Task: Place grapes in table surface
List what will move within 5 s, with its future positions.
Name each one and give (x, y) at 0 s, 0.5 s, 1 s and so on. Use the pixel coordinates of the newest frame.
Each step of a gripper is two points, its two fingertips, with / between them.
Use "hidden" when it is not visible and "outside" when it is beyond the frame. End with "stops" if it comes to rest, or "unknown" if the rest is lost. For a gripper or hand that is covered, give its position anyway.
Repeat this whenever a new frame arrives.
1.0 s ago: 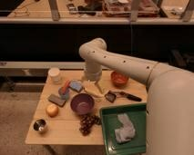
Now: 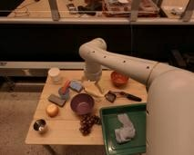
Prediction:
robot's right gripper: (100, 92)/(83, 82) (100, 92)/(83, 82) (100, 92)/(83, 82) (100, 92)/(83, 82) (100, 97)/(80, 88) (100, 112)/(78, 104) (99, 112)/(77, 105) (95, 122)/(71, 117) (90, 125)/(67, 123) (90, 125)/(68, 123) (91, 125)/(70, 121)

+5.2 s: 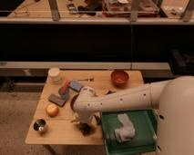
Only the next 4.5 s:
bunch of dark grapes: (88, 124) (88, 124) (88, 124) (82, 118) (77, 112) (72, 106) (67, 110) (63, 120) (62, 125) (63, 126)
robot's right gripper: (92, 125)/(71, 121) (93, 125)/(73, 121) (87, 124)/(79, 122) (78, 122)/(76, 122) (71, 115)/(70, 115) (68, 102)/(67, 102) (64, 105)/(63, 104) (58, 119)/(56, 119) (61, 128)/(51, 128) (70, 125)/(47, 126)

